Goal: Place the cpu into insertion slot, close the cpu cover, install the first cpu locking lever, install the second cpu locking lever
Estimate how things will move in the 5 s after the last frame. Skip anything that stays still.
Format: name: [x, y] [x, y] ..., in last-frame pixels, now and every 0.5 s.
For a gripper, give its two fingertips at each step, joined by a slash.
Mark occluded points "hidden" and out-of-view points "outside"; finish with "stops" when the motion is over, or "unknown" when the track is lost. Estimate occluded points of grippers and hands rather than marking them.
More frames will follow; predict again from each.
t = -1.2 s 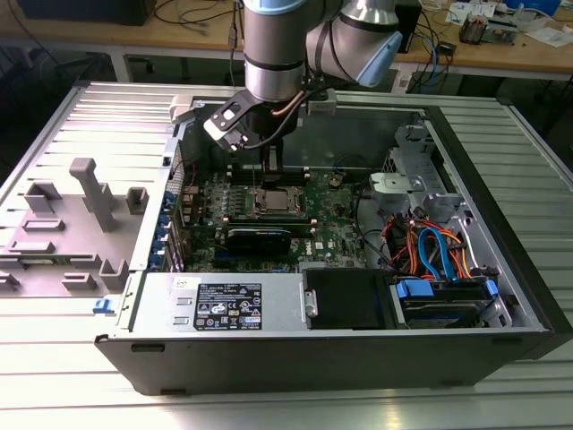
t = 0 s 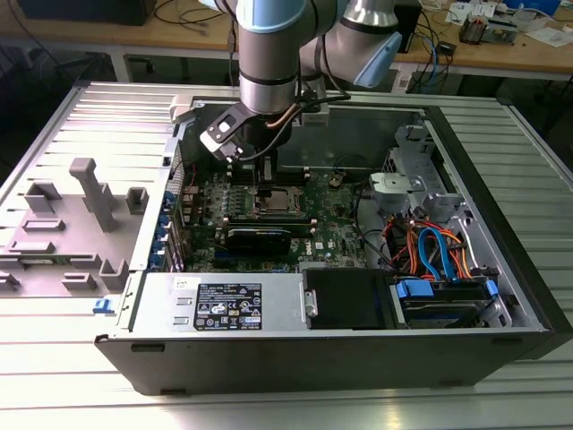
gripper: [265, 195]/[265, 195] [264, 195]/[264, 195] [264, 197]/[264, 197] [264, 200]/[264, 200] [268, 197]/[268, 197] [278, 197]/[278, 197] stops

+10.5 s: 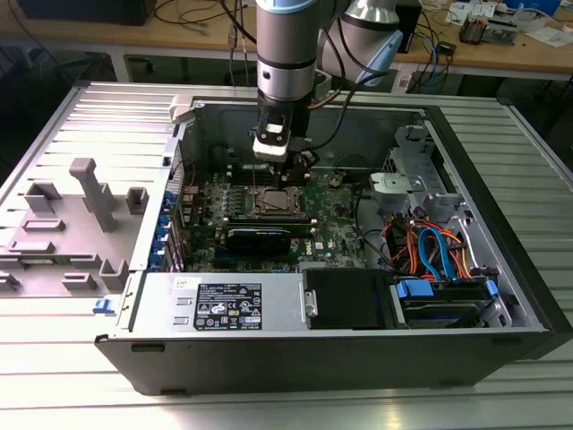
gripper: [281, 187]/[281, 187] [281, 187]/[281, 187] [281, 187]/[281, 187] [281, 187]/[281, 187] [281, 187]/[281, 187] [281, 187]/[280, 187] [281, 182]/[280, 182] [281, 181]/[281, 181] [281, 181]/[281, 181] [278, 180]/[277, 180] [272, 180]/[271, 180]

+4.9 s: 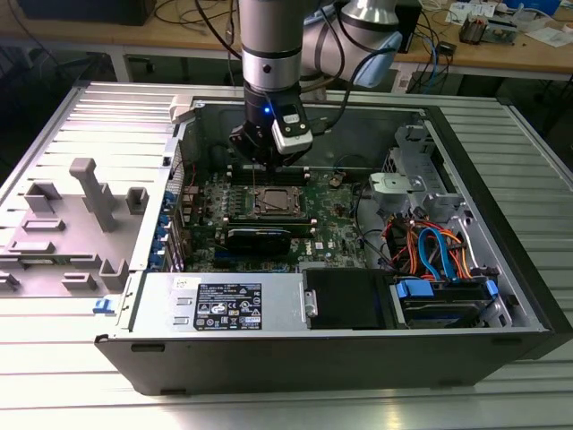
gripper: [272, 180]/[272, 180] [271, 180]/[271, 180] [271, 180]/[270, 180] [268, 180]/[267, 180] [259, 180]/[259, 180] [248, 180]/[247, 180] [243, 179]/[243, 179] [243, 177]/[243, 177] [243, 175]/[243, 175] [242, 171]/[242, 171] [242, 169]/[242, 169]

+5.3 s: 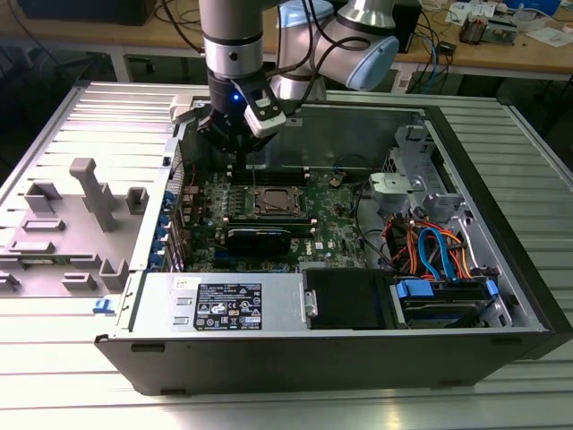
metal cpu locking lever: [254, 176] [254, 176] [254, 176] [254, 176] [254, 176] [261, 177] [270, 178] stops
gripper: [242, 168]/[242, 168] [242, 168]/[242, 168] [242, 168]/[242, 168] [242, 167]/[242, 167] [246, 166]/[246, 166] [256, 166]/[255, 166] [258, 166]/[258, 166] stops

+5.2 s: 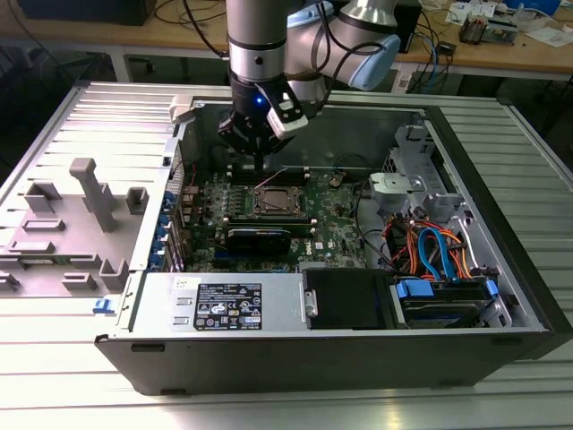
gripper: [259, 170]/[259, 170] [262, 170]/[262, 170] [266, 171]/[266, 171] [271, 171]/[270, 171] [273, 172]/[272, 172] [276, 172]/[276, 172] [284, 178]/[284, 178] stops

